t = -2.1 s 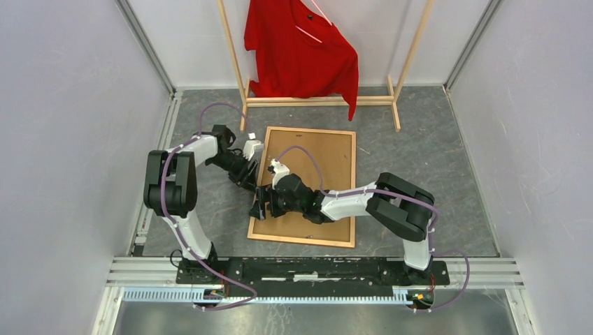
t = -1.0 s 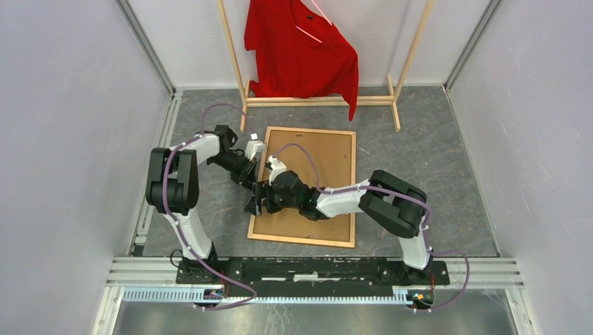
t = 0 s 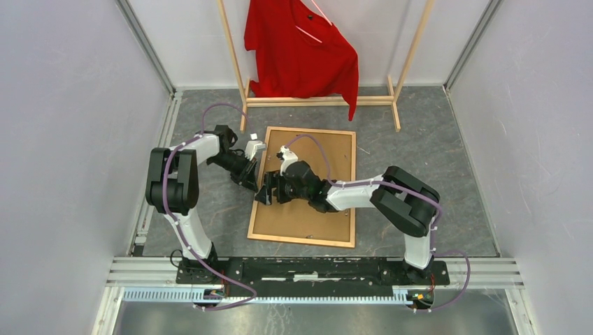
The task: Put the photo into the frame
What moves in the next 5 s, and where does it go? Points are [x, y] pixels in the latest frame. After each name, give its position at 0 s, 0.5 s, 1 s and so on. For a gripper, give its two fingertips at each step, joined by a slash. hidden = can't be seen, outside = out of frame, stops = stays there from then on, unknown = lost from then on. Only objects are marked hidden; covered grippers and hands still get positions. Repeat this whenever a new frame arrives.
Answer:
robot's left gripper: [256, 190]/[258, 191] [256, 190]/[258, 191] [256, 190]/[257, 191] [256, 190]/[257, 191] [256, 190]/[257, 191] [253, 183]/[256, 185] [260, 160]/[263, 162] stops
robot's right gripper: [256, 198]/[272, 194] [249, 207]/[265, 201] [245, 206]/[261, 201] [245, 205]/[260, 200] [244, 203]/[260, 198] [251, 191]/[267, 186] [266, 165]/[283, 161] [256, 163]/[273, 160] [255, 164]/[272, 161] [254, 161]/[271, 158] [252, 159]/[269, 156]

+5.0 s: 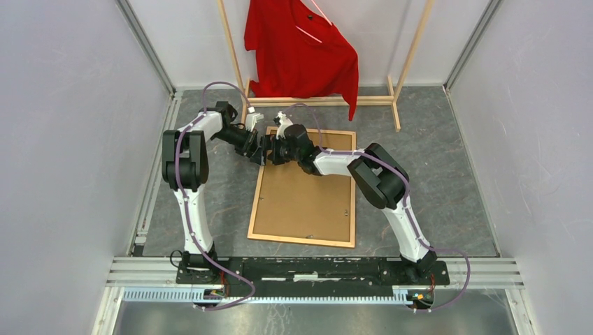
robot's right gripper: [252, 159]/[269, 156] [252, 159]/[268, 156] [257, 156]/[272, 153] [256, 159]/[271, 157] [251, 158]/[267, 156] [256, 155]/[272, 153] [286, 135]/[303, 134] [284, 138]/[302, 137] [283, 133]/[300, 133] [282, 133]/[298, 133] [305, 141]/[325, 140]

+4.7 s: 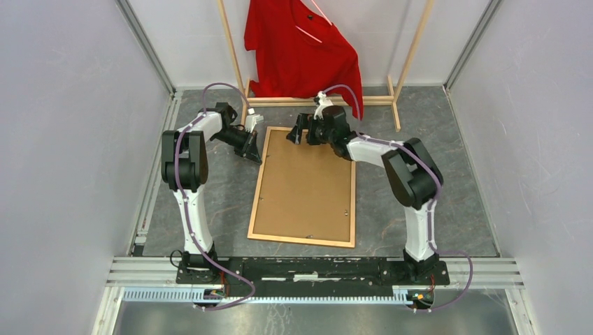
wooden picture frame: [305, 187] [305, 187] [305, 187] [305, 187] [305, 187] [305, 187] [305, 187] [305, 187] [304, 187] [300, 188] [288, 194]
robot's left gripper: [261, 163]/[262, 163] [261, 163]/[262, 164] [261, 164]/[262, 164] [261, 164]/[262, 164] [261, 164]/[262, 164] [261, 164]/[262, 164] [261, 164]/[262, 164] [259, 163]/[260, 164] [287, 137]/[290, 139] [321, 146]/[322, 146] [319, 154]/[321, 154]
robot's right gripper: [289, 136]/[306, 136] [320, 164]/[341, 163] [325, 158]/[347, 157] [321, 156]/[342, 155] [323, 153]/[344, 153] [324, 153]/[346, 153] [327, 154]/[349, 153] [328, 152]/[350, 151] [348, 151]/[368, 156] [335, 148]/[349, 154] [322, 156]/[333, 163]

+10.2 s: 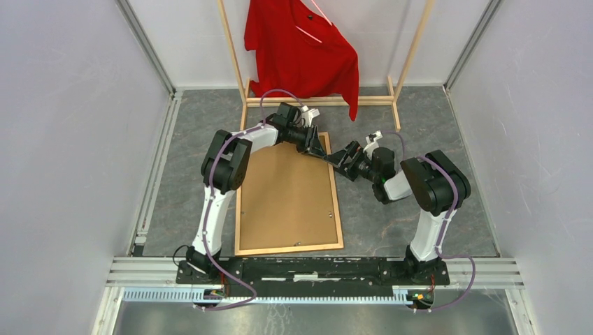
robot's left gripper: [324, 157]/[327, 157] [325, 158]/[328, 158] [326, 157]/[329, 158] [326, 157]/[329, 157] [321, 153]/[323, 154] [325, 157]/[328, 157] [326, 158]/[329, 158] [328, 160]/[331, 161] [309, 136]/[320, 138] [245, 151]/[256, 152] [220, 172]/[231, 175]
robot's right gripper: [323, 158]/[333, 167] [323, 158]/[333, 167] [323, 158]/[333, 167] [323, 158]/[333, 167] [323, 158]/[333, 167] [323, 158]/[333, 167] [323, 158]/[333, 167] [323, 158]/[333, 167] [332, 164]/[348, 169] [331, 206]/[353, 200] [324, 198]/[345, 192]

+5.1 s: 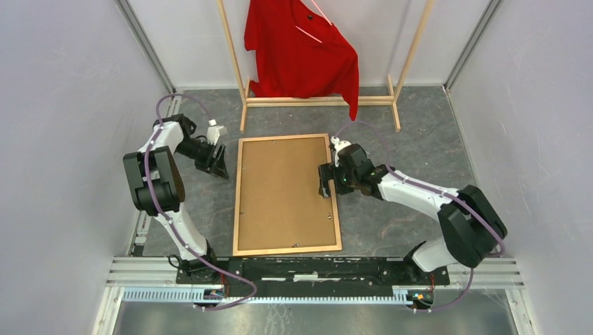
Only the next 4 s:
robot's left gripper: [220, 175]/[229, 178] [230, 185]/[235, 186] [238, 189]/[240, 190] stops
robot's right gripper: [320, 192]/[342, 185] [317, 172]/[339, 165] [319, 208]/[335, 199] [325, 219]/[338, 211] [328, 222]/[342, 212] [329, 219]/[342, 210] [329, 218]/[342, 209] [330, 216]/[344, 208] [332, 215]/[346, 206]

